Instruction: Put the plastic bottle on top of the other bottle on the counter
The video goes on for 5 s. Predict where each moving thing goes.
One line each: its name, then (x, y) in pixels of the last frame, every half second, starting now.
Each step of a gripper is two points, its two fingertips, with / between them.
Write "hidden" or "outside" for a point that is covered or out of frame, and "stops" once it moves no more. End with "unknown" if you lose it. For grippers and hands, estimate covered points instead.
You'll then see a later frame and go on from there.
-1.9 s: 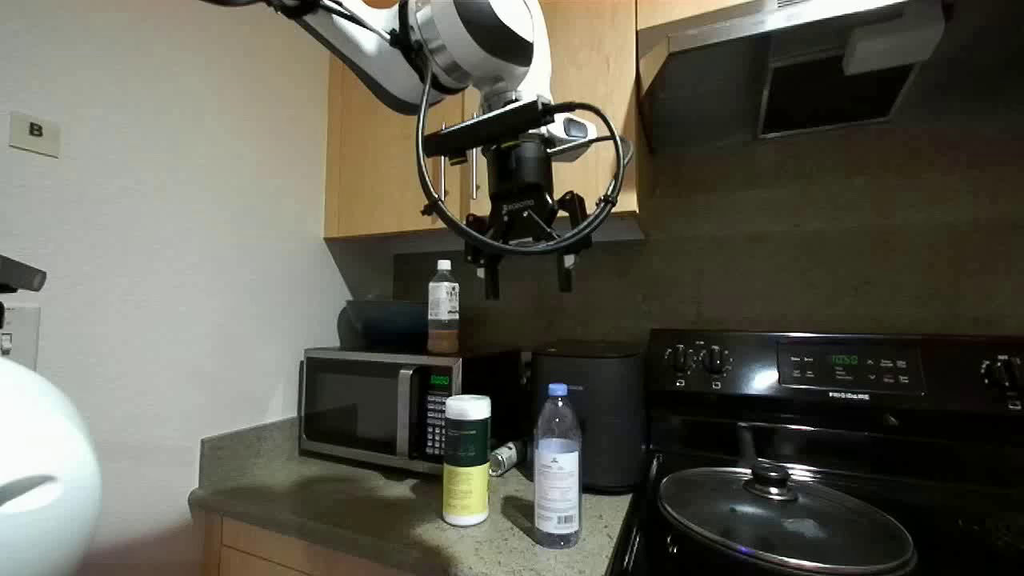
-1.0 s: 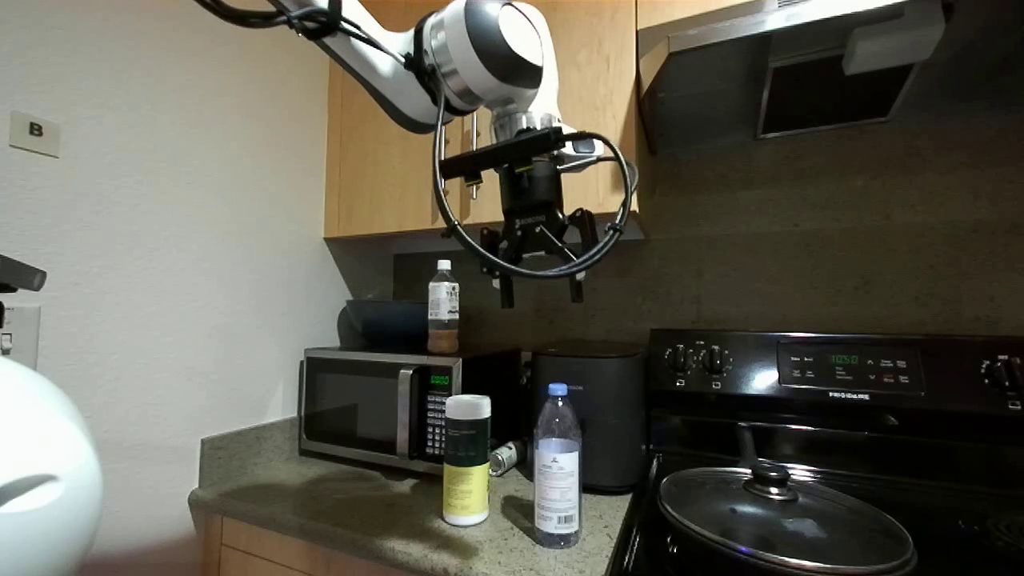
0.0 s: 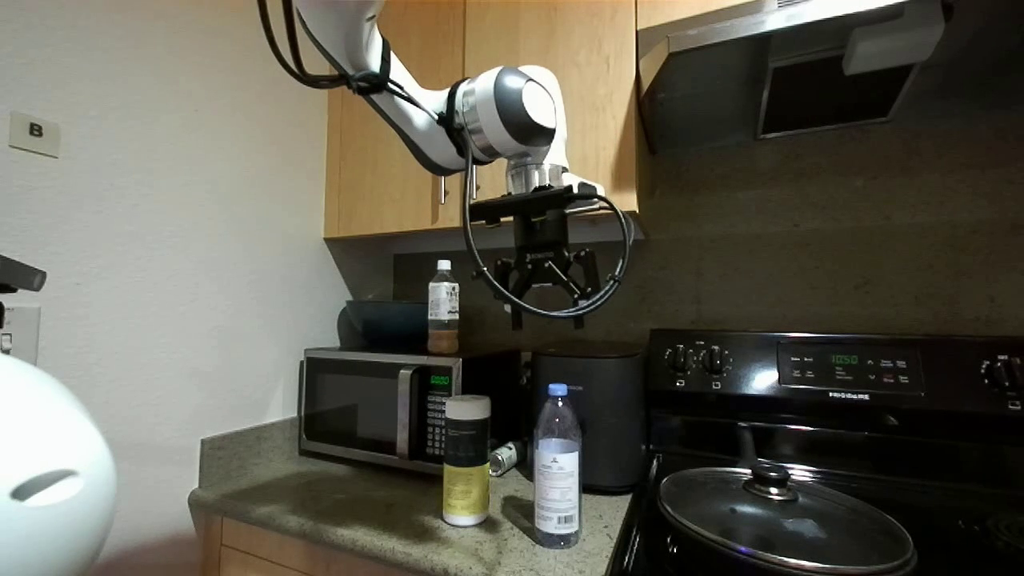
gripper: (578, 328)/(522, 330) (578, 349)/(525, 348) (581, 365)/(530, 364) (575, 384)/(525, 381) (572, 400)/(523, 396) (573, 405)/(524, 402) (566, 414)/(536, 412) (557, 413)/(544, 412) (568, 411)/(531, 408) (570, 405)/(521, 401) (565, 409)/(516, 405)

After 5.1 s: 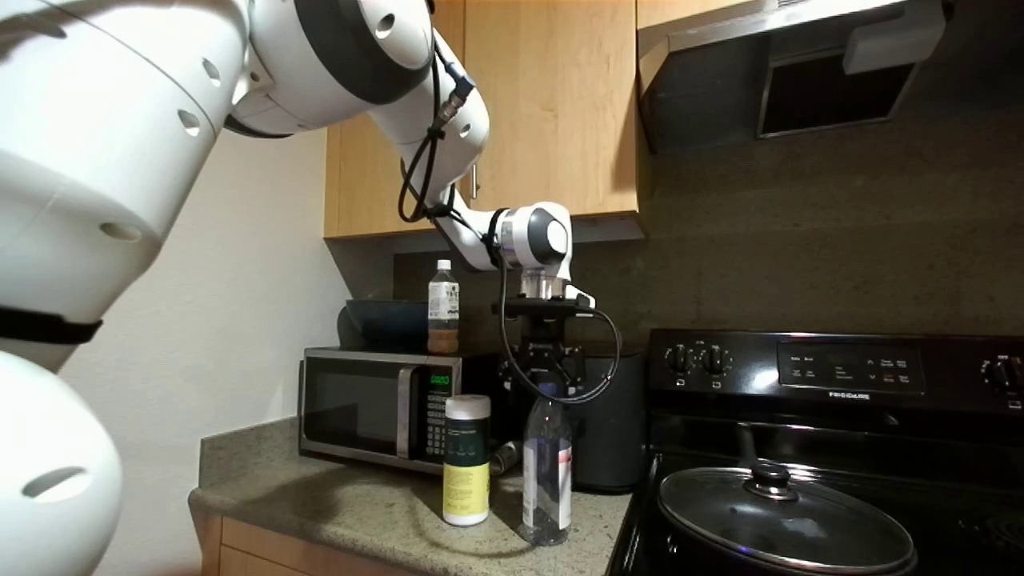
clear plastic bottle with blue cap: (547, 469) (547, 469) (544, 469) (543, 463) (534, 385) (523, 353) (513, 327) (502, 304) (491, 308) (479, 316) (459, 325)
gripper: (565, 410)/(516, 406) (568, 409)/(520, 405) (557, 414)/(530, 412) (552, 407)/(532, 405) (542, 333)/(522, 333) (537, 317)/(517, 317) (534, 289)/(514, 291) (503, 259)/(484, 261) (497, 259)/(477, 260) (482, 269)/(464, 270) (466, 279)/(446, 279)

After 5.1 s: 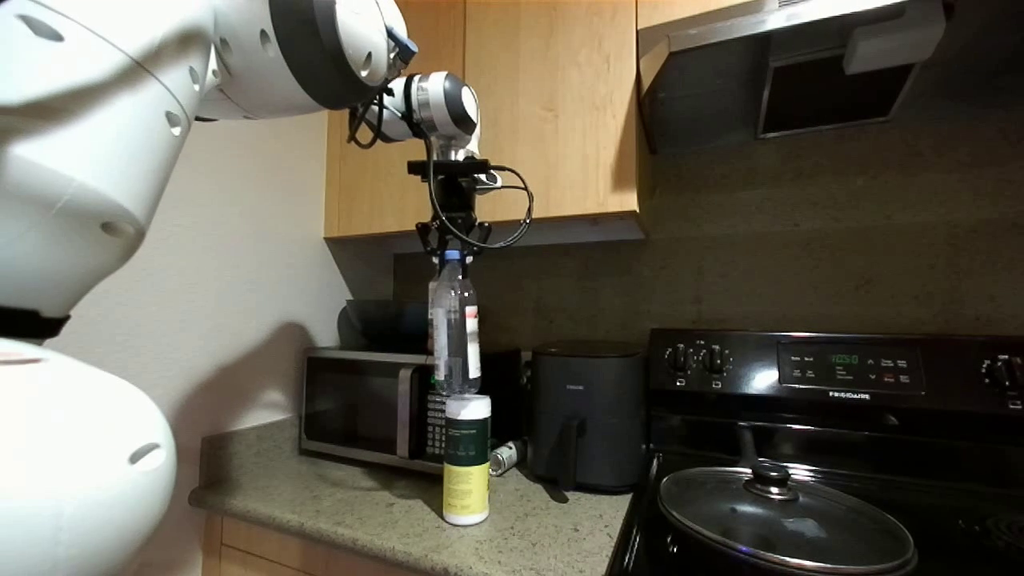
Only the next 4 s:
clear plastic bottle with blue cap: (456, 326) (459, 327) (462, 333) (464, 334) (466, 334) (469, 335) stops
gripper: (464, 278)/(445, 278) (467, 277)/(448, 277) (469, 285)/(450, 285) (470, 287)/(452, 287) (474, 288)/(455, 288) (475, 287)/(456, 288) (486, 282)/(445, 283) (488, 280)/(443, 281) (496, 253)/(452, 261)

